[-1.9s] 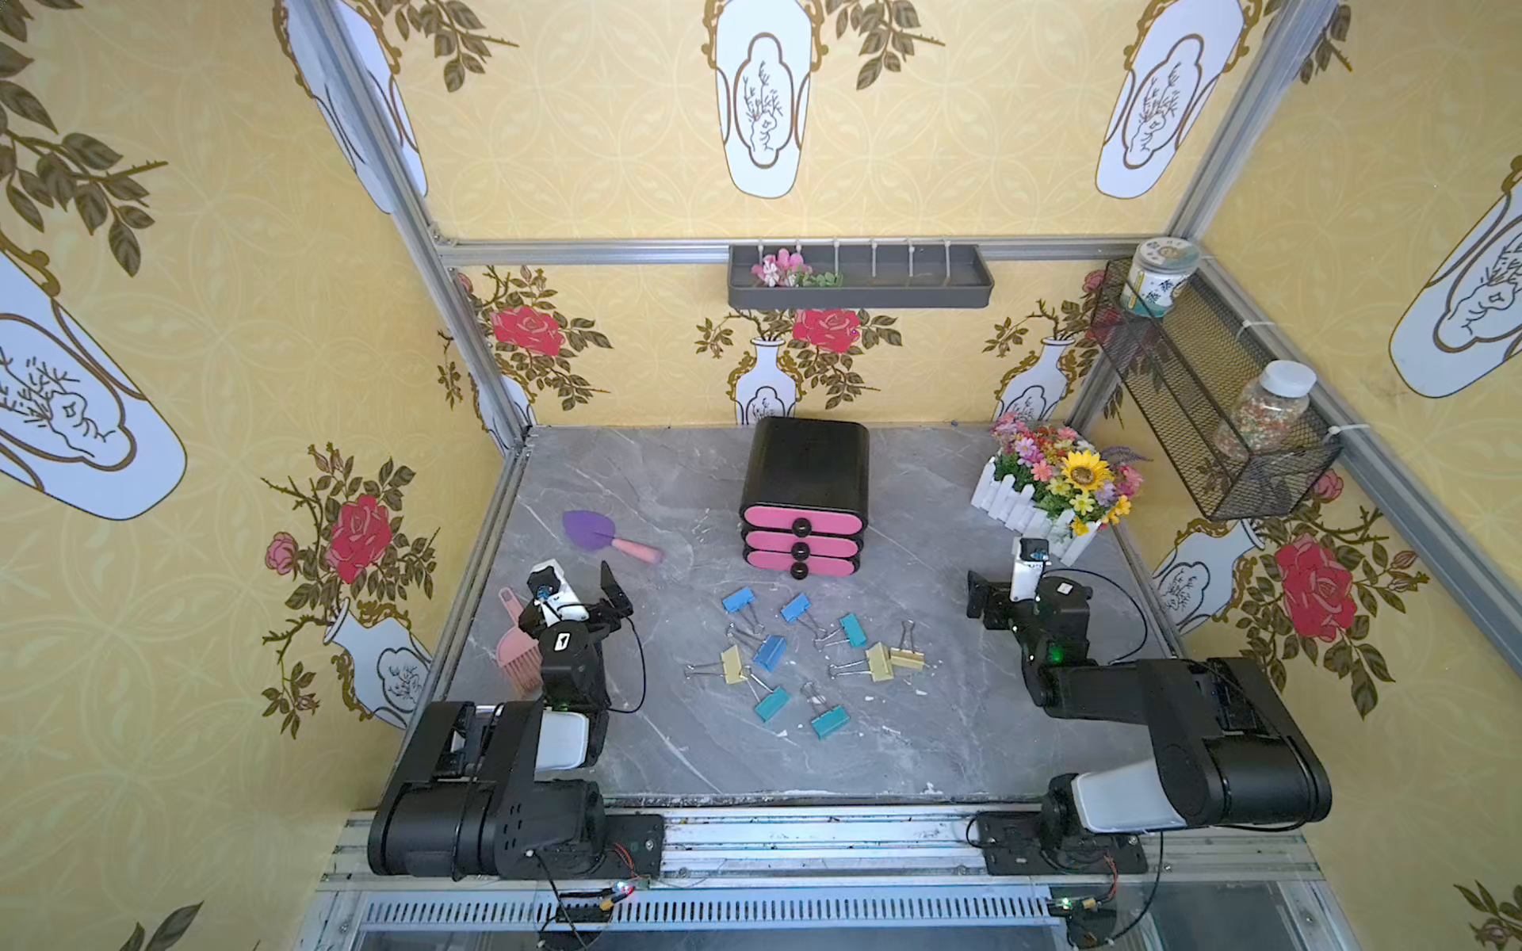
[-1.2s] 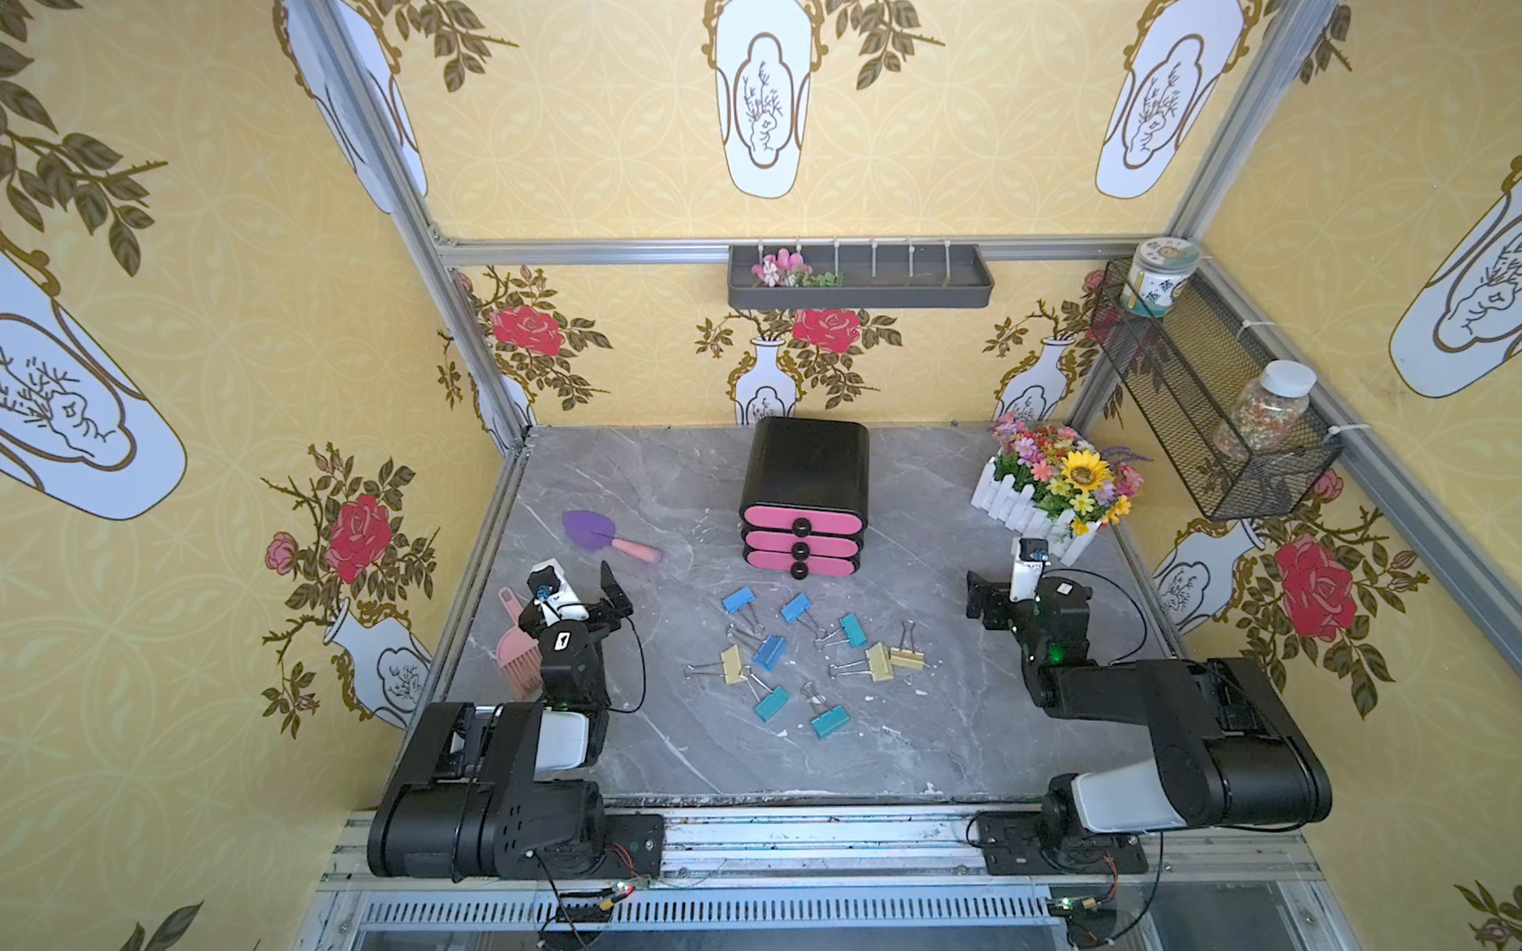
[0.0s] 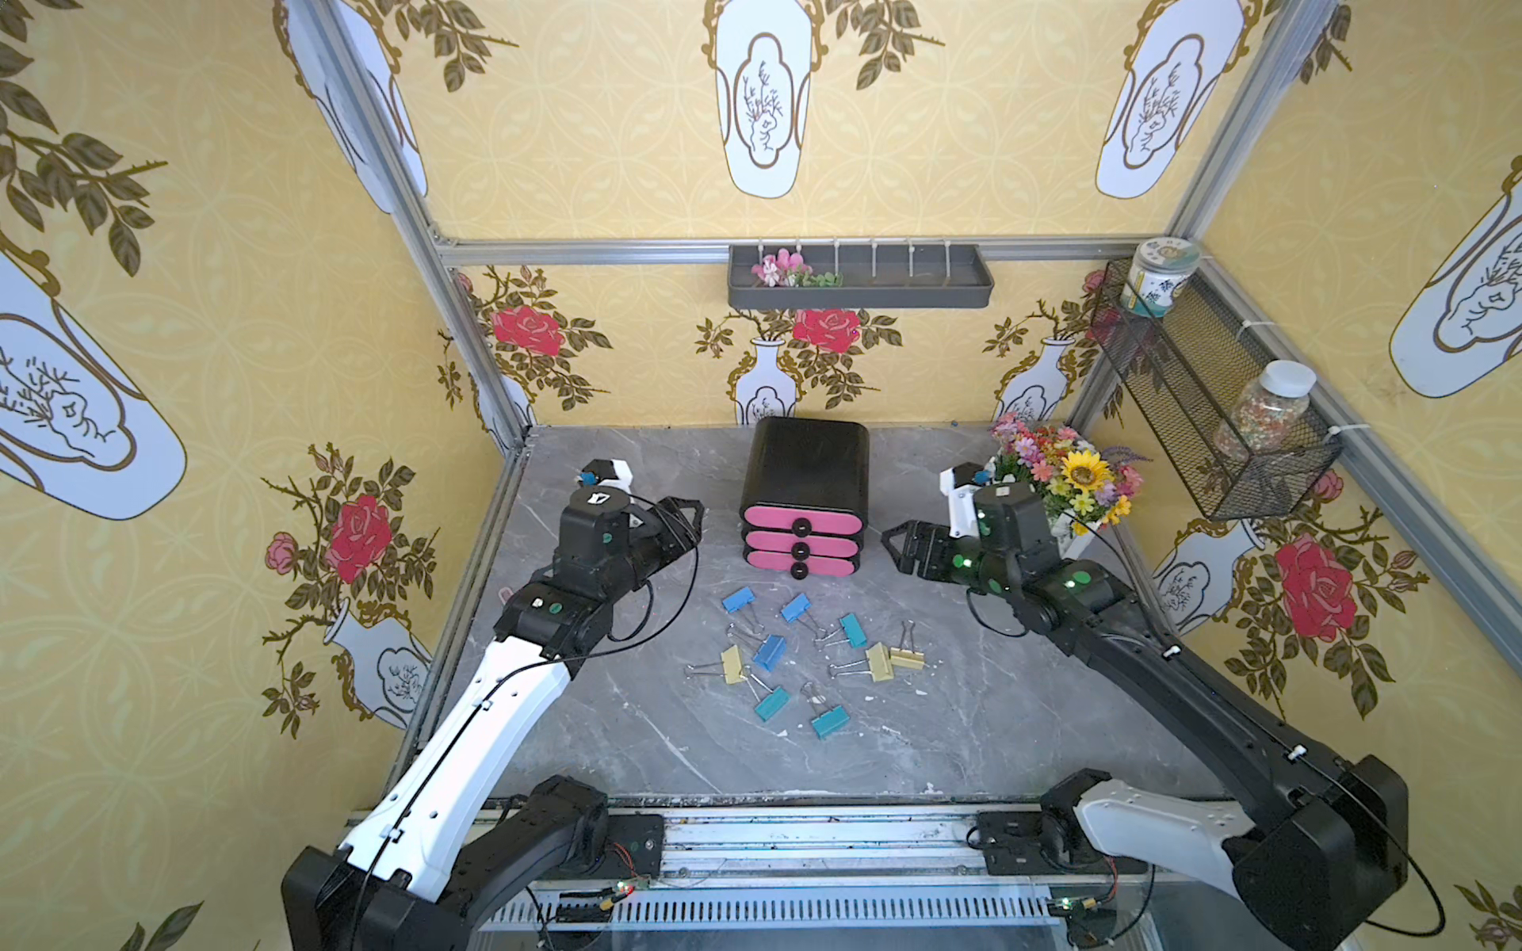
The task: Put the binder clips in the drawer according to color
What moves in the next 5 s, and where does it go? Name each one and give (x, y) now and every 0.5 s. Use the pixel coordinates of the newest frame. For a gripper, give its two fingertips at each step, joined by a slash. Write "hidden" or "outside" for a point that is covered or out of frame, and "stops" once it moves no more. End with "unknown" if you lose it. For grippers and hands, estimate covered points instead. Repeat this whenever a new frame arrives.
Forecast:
pink drawer with black knob: (801, 516) (801, 516) (801, 516) (801, 516) (801, 516) (801, 516) (801, 518) (799, 533) (797, 544) stops
robot's left gripper: (674, 524)/(702, 506) (754, 561)/(784, 549) (790, 542)/(820, 537) (793, 533)/(821, 531) (793, 531)/(817, 531) (794, 531)/(814, 532) (791, 550)/(812, 550) (785, 575)/(806, 575) (783, 589)/(804, 588) (777, 589)/(805, 588) (772, 596)/(808, 595)
robot's right gripper: (883, 537)/(926, 543) (841, 544)/(883, 553) (913, 550)/(955, 568) (928, 552)/(971, 572) (930, 555)/(973, 575) (931, 558)/(973, 578) (928, 561)/(971, 580) (927, 565)/(969, 585) (924, 577)/(965, 594) (906, 602)/(948, 615) (900, 609)/(946, 622)

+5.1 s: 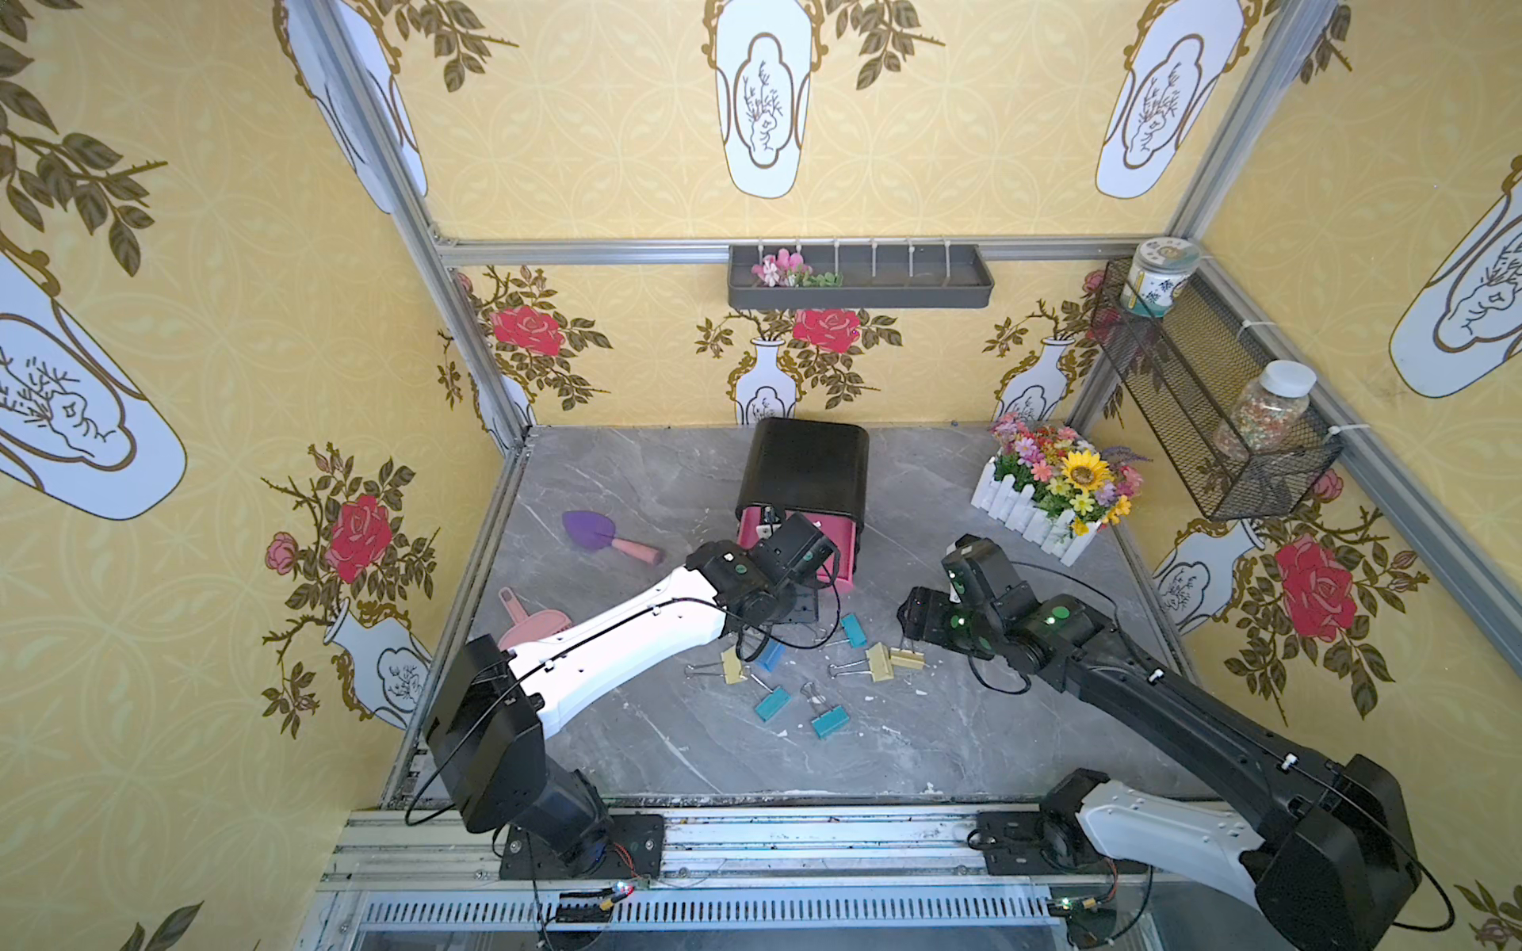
robot's left gripper: (769, 599)/(807, 597) (733, 613)/(773, 607) (717, 629)/(758, 622) (719, 629)/(759, 622) (722, 626)/(762, 618) (723, 625)/(763, 617) (723, 625)/(763, 618) (713, 646)/(751, 637) (714, 644)/(752, 633) (715, 636)/(755, 626) (717, 619)/(758, 612)
robot's right gripper: (898, 613)/(945, 625) (874, 658)/(913, 660) (863, 669)/(906, 674) (869, 663)/(905, 676) (859, 654)/(885, 667) (870, 665)/(887, 674) (872, 667)/(885, 674) (873, 662)/(887, 667) (867, 650)/(920, 641) (851, 657)/(899, 628) (848, 663)/(890, 627)

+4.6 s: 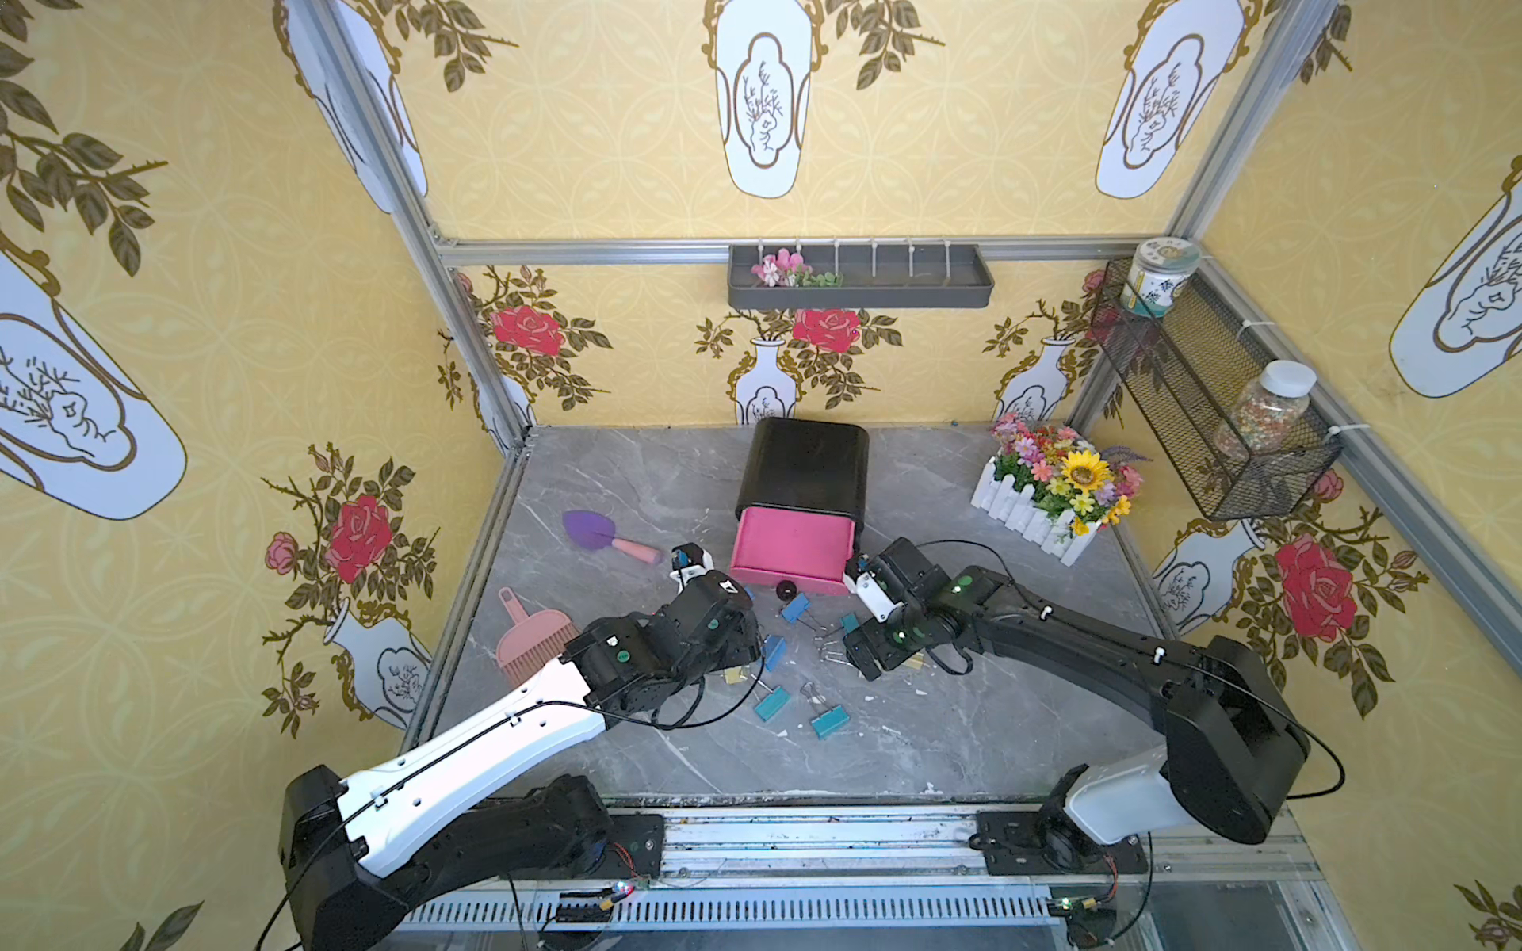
yellow binder clip: (861, 661) (861, 661) (861, 661) (861, 661) (858, 660) (855, 658) (848, 655) (841, 652) (855, 652) (875, 654) (843, 590)
robot's left gripper: (716, 633)/(756, 623) (718, 619)/(759, 611) (731, 635)/(770, 627) (737, 633)/(775, 623) (739, 632)/(778, 622) (740, 631)/(779, 621) (740, 630)/(779, 620) (738, 631)/(777, 621) (731, 631)/(771, 620) (713, 609)/(753, 595) (695, 595)/(733, 579)
robot's right gripper: (850, 659)/(895, 627) (849, 664)/(894, 632) (843, 687)/(893, 687) (867, 656)/(906, 681) (852, 653)/(882, 674) (857, 654)/(875, 669) (862, 650)/(877, 662) (852, 645)/(864, 655) (861, 653)/(871, 661) (888, 649)/(899, 657) (863, 584)/(875, 590)

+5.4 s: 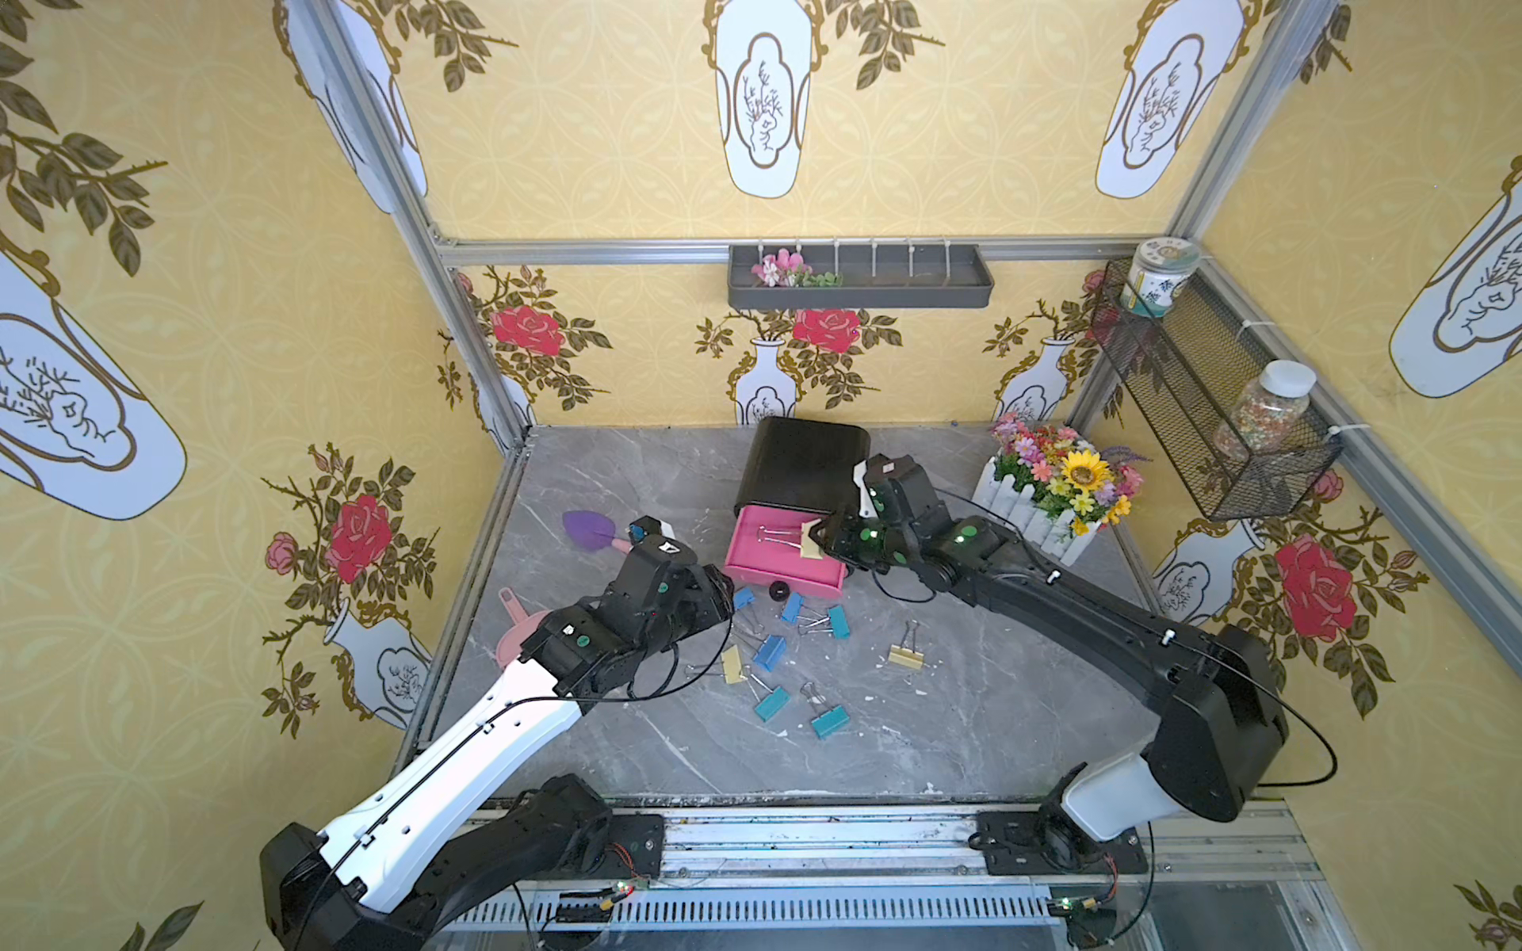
robot's right gripper: (810, 532)/(823, 538) (795, 525)/(808, 531) (788, 512)/(814, 521) (853, 569)/(900, 576) (895, 615)/(948, 635) (889, 634)/(934, 651) (884, 644)/(930, 658) (885, 648)/(924, 661) (893, 648)/(923, 660) (900, 594)/(933, 604) (803, 531)/(838, 530)

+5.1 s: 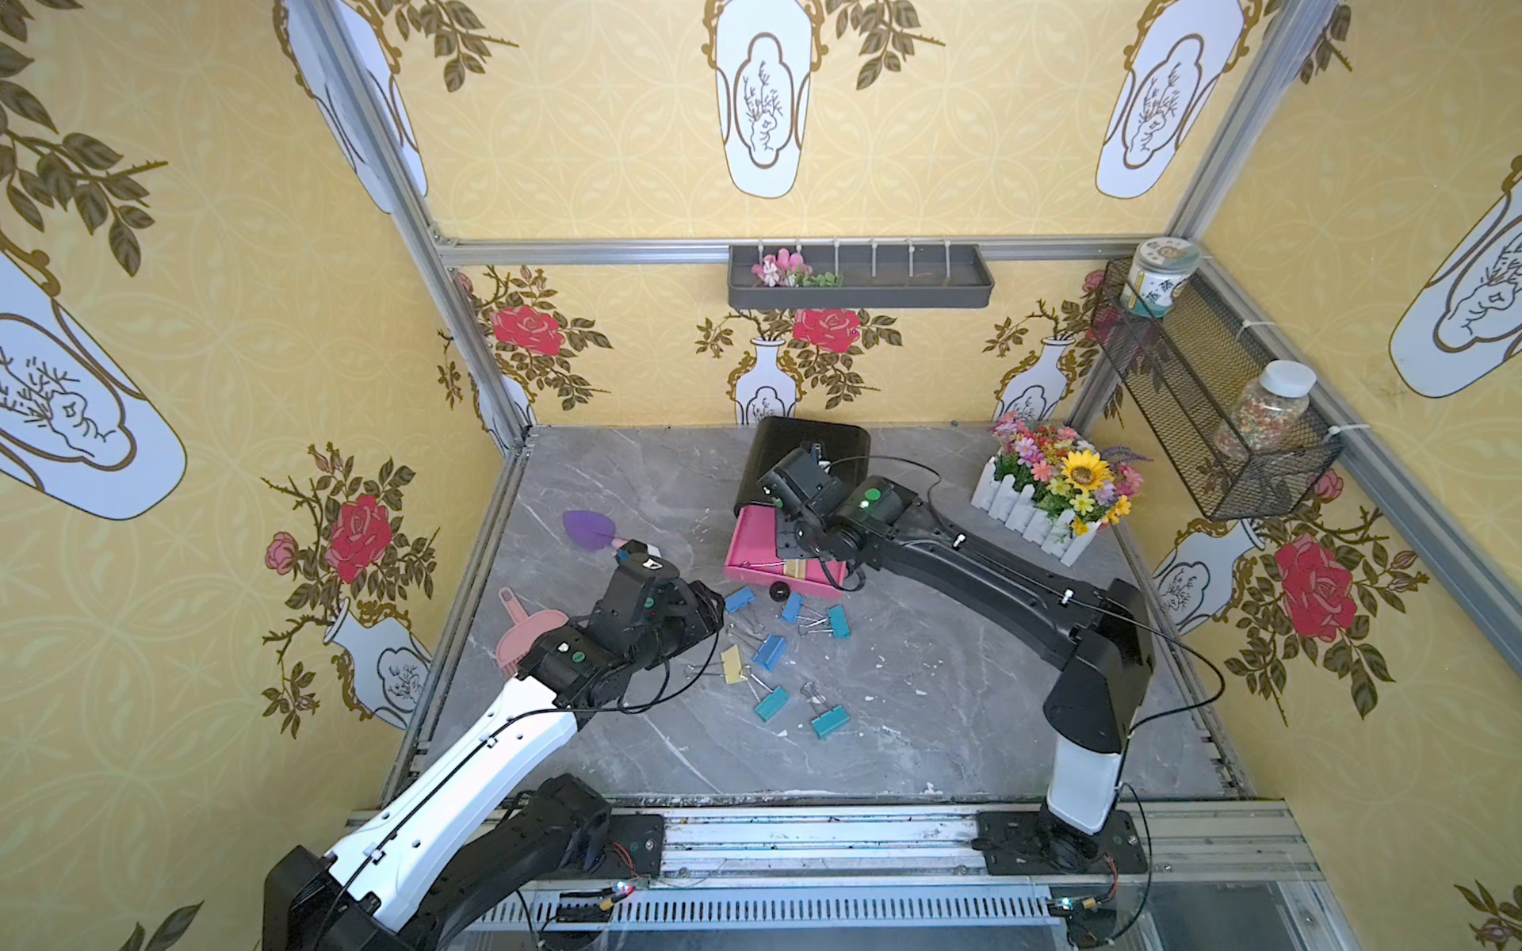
yellow binder clip: (723, 666) (723, 666) (723, 666) (723, 666) (723, 666) (723, 666) (725, 663) (727, 659) (722, 655) (710, 640) (725, 609)
robot's left gripper: (687, 621)/(722, 601) (685, 630)/(719, 608) (685, 633)/(718, 610) (686, 635)/(719, 613) (690, 677)/(721, 654) (679, 693)/(704, 667) (685, 681)/(697, 665) (691, 669)/(696, 662) (694, 655)/(695, 653) (680, 628)/(681, 626) (673, 582)/(675, 580)
robot's right gripper: (783, 531)/(817, 530) (749, 538)/(782, 536) (737, 536)/(771, 533) (742, 525)/(784, 522) (784, 558)/(834, 548) (788, 584)/(837, 572) (799, 581)/(850, 569) (801, 577)/(852, 566) (804, 577)/(855, 567) (818, 567)/(870, 559) (862, 550)/(914, 548)

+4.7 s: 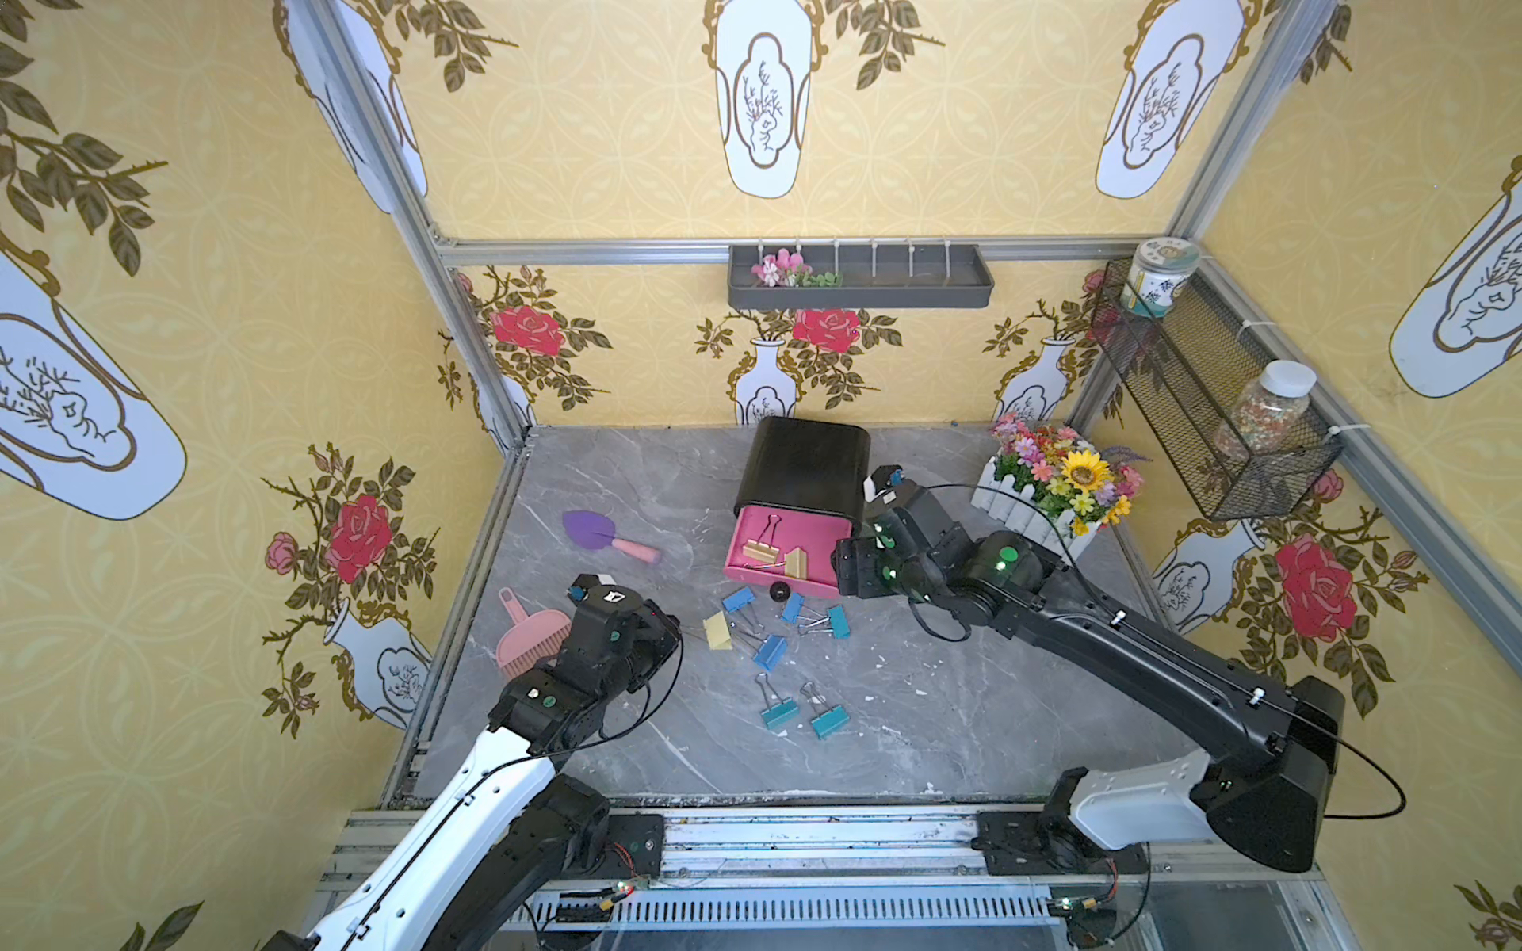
yellow binder clip: (706, 632) (734, 597) (762, 561) (785, 533) (789, 534) (792, 535) (791, 536) (790, 537) (790, 537) (787, 532) (786, 521)
robot's left gripper: (674, 622)/(676, 621) (684, 555)/(686, 553) (745, 517)/(746, 515) (758, 516)/(759, 515) (762, 517)/(764, 515) (760, 516)/(772, 505) (743, 499)/(762, 481) (700, 523)/(721, 505) (685, 575)/(705, 556) (684, 585)/(703, 565) (684, 593)/(703, 573)
robot's right gripper: (833, 558)/(885, 553) (868, 548)/(920, 547) (893, 551)/(948, 551) (907, 549)/(963, 551) (907, 551)/(963, 553) (906, 553)/(962, 555) (879, 559)/(929, 557) (794, 612)/(815, 606) (790, 612)/(802, 609) (788, 591)/(795, 589) (787, 576)/(795, 574)

